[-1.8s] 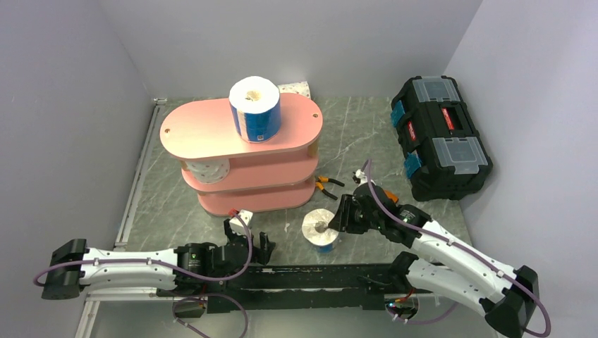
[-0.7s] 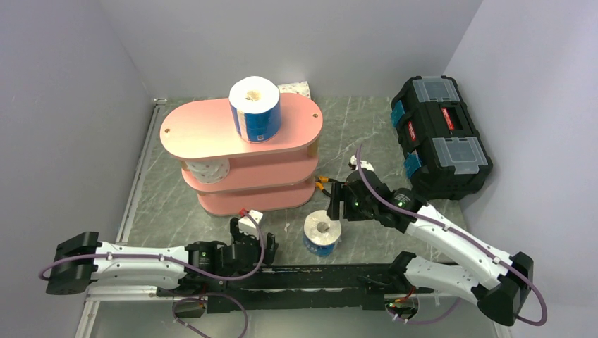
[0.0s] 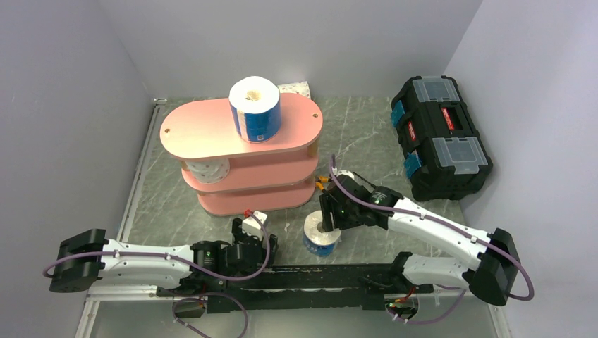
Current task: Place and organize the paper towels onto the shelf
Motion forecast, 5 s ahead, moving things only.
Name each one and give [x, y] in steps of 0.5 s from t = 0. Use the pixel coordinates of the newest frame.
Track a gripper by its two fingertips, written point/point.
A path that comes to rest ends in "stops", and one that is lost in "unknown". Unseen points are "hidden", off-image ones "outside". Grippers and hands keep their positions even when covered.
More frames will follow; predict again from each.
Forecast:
blue-wrapped paper roll: [321, 233] [321, 233] [335, 202] [339, 169] [331, 135] [324, 114] [317, 103] [338, 139] [394, 189] [387, 228] [386, 231]
orange-handled screwdriver: [377, 189] [377, 189] [377, 189] [377, 189] [377, 189] [377, 189] [377, 189] [377, 189] [382, 179] [385, 171] [385, 171]
robot's right gripper: [324, 226]/[343, 222] [328, 225]/[339, 223] [336, 210]/[347, 208] [370, 163]/[383, 162] [358, 111]/[371, 111] [344, 101]/[354, 100] [332, 81]/[342, 81] [330, 71]/[337, 72] [322, 85]/[337, 88] [377, 153]/[401, 165] [374, 199]/[400, 214]

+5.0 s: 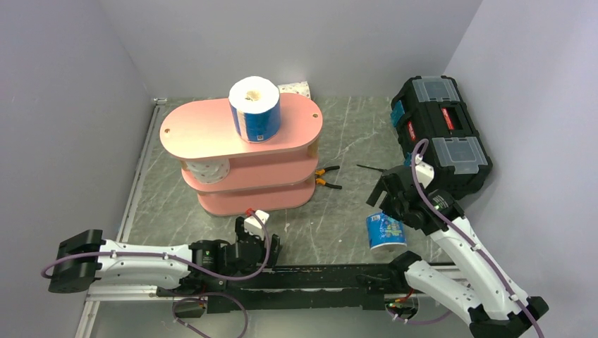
blue-wrapped paper roll: [386, 231] [387, 231] [364, 218] [345, 208] [342, 205] [342, 205] [344, 205] [345, 204] [344, 200] [346, 206] [348, 226]
robot's right gripper: [373, 199]/[399, 213] [375, 221]/[401, 236] [351, 212]/[376, 216] [341, 203]/[363, 211] [339, 215]/[353, 232] [339, 208]/[349, 226] [342, 203]/[349, 222] [345, 203]/[350, 218] [345, 205]/[351, 214] [335, 197]/[350, 198] [339, 232]/[352, 226]

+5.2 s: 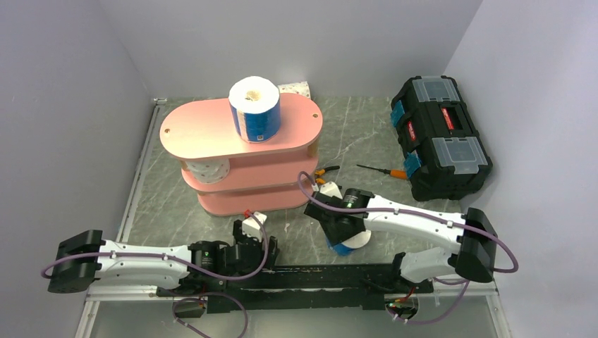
blue-wrapped paper roll: [348, 234] [346, 236] [346, 236] [345, 236] [345, 236] [345, 234] [338, 201] [325, 144] [313, 95] [309, 100] [307, 104]
robot's right gripper: [337, 239]/[350, 232] [324, 235]/[351, 222] [349, 220]/[376, 220] [347, 224]/[371, 227] [348, 224]/[372, 229] [350, 232]/[364, 235] [356, 202]/[369, 205] [352, 119]/[367, 120] [325, 93]/[340, 93] [323, 99]/[337, 99] [319, 103]/[333, 102]

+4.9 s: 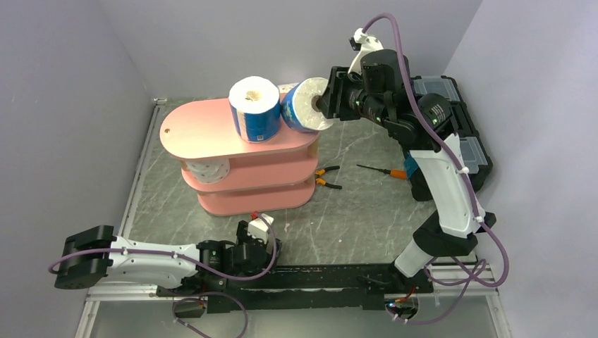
blue-wrapped paper roll: [307, 105] [306, 103] [308, 101] [308, 101] [307, 107] [306, 111] [306, 111] [305, 110] [300, 106] [295, 104] [292, 104]
blue-wrapped paper roll: [255, 109] [253, 109] [253, 109] [253, 109] [253, 109] [253, 109] [253, 109] [253, 109] [250, 109] [245, 109] [243, 109]
robot's right gripper: [320, 103]/[334, 103] [312, 102]/[333, 101] [310, 101]/[334, 101] [310, 95]/[332, 99] [305, 97]/[329, 101] [323, 101]/[350, 102] [331, 136]/[352, 121] [312, 130]/[333, 115] [304, 125]/[323, 109] [298, 125]/[316, 107] [312, 119]/[336, 102]

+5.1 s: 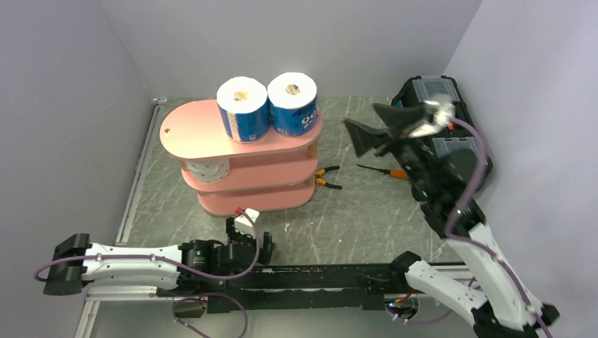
blue-wrapped paper roll: [292, 104] [292, 104] [292, 104] [292, 104] [292, 104] [292, 104] [274, 97] [256, 95] [249, 95] stops
blue-wrapped paper roll: [243, 109] [243, 109] [243, 109] [243, 109] [243, 109] [243, 109] [226, 108] [210, 110] [203, 111] stops
pink three-tier shelf: [244, 154] [244, 154] [244, 154] [244, 154] [244, 154] [244, 154] [228, 154] [214, 156] [208, 158] stops
patterned white paper roll: [207, 165] [207, 165] [207, 165] [207, 165] [207, 165] [207, 165] [193, 168] [182, 174] [177, 176] stops
robot's left gripper: [250, 233]/[274, 243] [232, 231]/[258, 235] [235, 235]/[261, 240] [244, 233]/[269, 241] [248, 234]/[273, 245] stops
robot's right gripper: [345, 117]/[372, 103] [347, 163]/[370, 167] [338, 163]/[355, 171] [325, 160]/[342, 156] [305, 149]/[321, 142] [294, 141]/[303, 136] [277, 134]/[285, 129] [258, 132]/[265, 126] [258, 143]/[273, 131] [311, 109]/[330, 108] [291, 84]/[307, 90]

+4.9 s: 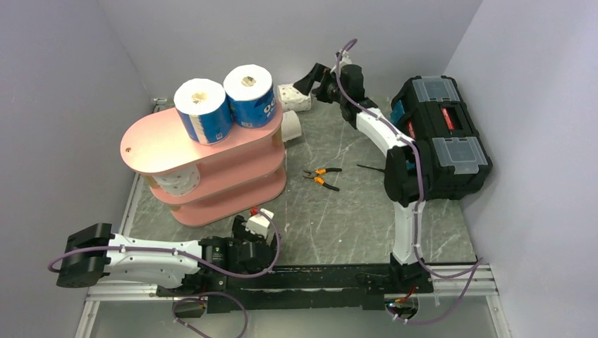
robot's right gripper: [295, 86]/[312, 92] [291, 106]/[307, 112] [293, 109]/[306, 114] [287, 118]/[299, 122] [281, 123]/[291, 126] [284, 130]/[289, 132] [295, 134]/[299, 136] [326, 121]/[330, 120] [329, 166]/[345, 163] [306, 151]/[323, 159] [301, 129]/[307, 143]

